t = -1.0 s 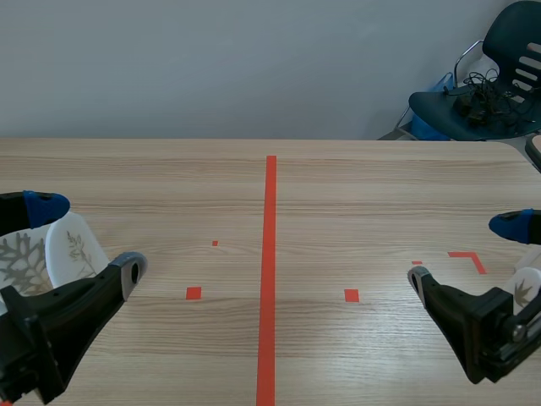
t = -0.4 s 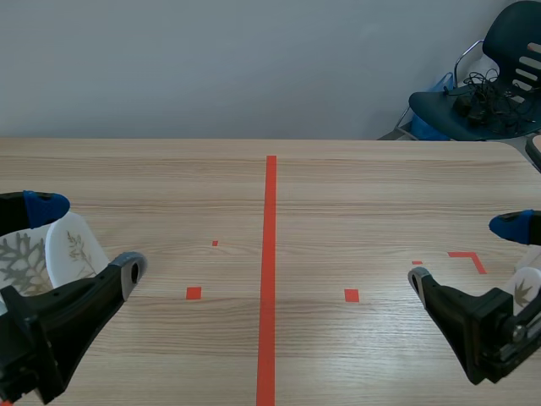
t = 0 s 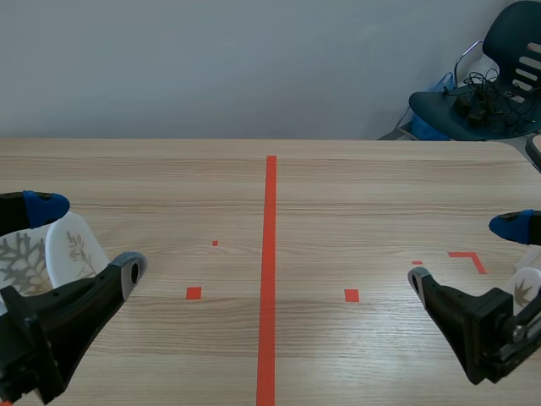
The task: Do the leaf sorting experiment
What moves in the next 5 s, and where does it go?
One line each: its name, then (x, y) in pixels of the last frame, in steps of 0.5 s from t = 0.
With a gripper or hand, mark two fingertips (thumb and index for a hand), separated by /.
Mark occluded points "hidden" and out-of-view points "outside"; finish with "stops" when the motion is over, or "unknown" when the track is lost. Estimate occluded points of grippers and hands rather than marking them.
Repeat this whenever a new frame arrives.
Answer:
white tile with fern leaf: hidden (255, 284) (278, 250) (278, 250) (278, 250) (278, 250) (278, 250) (279, 251) (280, 252) (280, 249) (275, 230)
human hand: outside (220, 299)/(287, 301) (249, 266)/(311, 262) outside outside outside outside outside outside outside outside
robot's left gripper: (71, 209)/(138, 255) (71, 209)/(138, 255) (71, 209)/(138, 255) (71, 210)/(138, 255) (143, 259)/(209, 317) (188, 279)/(247, 312) (216, 246)/(270, 273) (259, 235)/(315, 262) (272, 243)/(296, 255) (283, 248)/(286, 250) (284, 230)/(286, 231)

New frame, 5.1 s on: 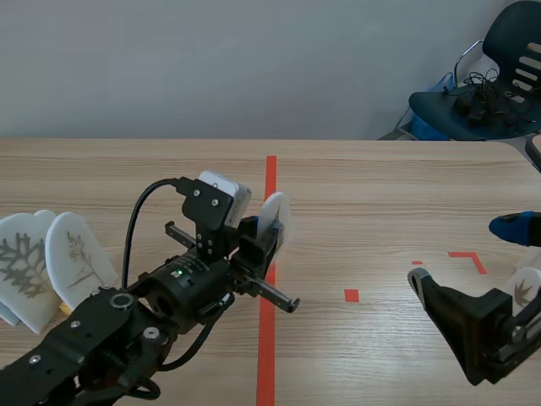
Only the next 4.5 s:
white tile with fern leaf: (274, 226) (175, 251) (114, 266) (109, 269) (105, 277) stops
white tile with thin sprig: (79, 266) (79, 266) (79, 266) (75, 266) (67, 266) stops
robot's left gripper: (277, 226)/(279, 227) (190, 239)/(192, 240) (113, 251)/(116, 252) (107, 264)/(109, 264) (104, 269)/(107, 269) (97, 268)/(114, 268) (98, 174)/(118, 177) (75, 132)/(141, 165) (99, 200)/(172, 254) (89, 247)/(155, 285)
robot's right gripper: (417, 275)/(489, 229) (417, 275)/(489, 229) (417, 275)/(489, 229) (417, 275)/(489, 229) (417, 275)/(489, 229) (417, 275)/(489, 229) (417, 275)/(489, 229) (417, 275)/(489, 229) (417, 278)/(489, 231) (416, 264)/(488, 218)

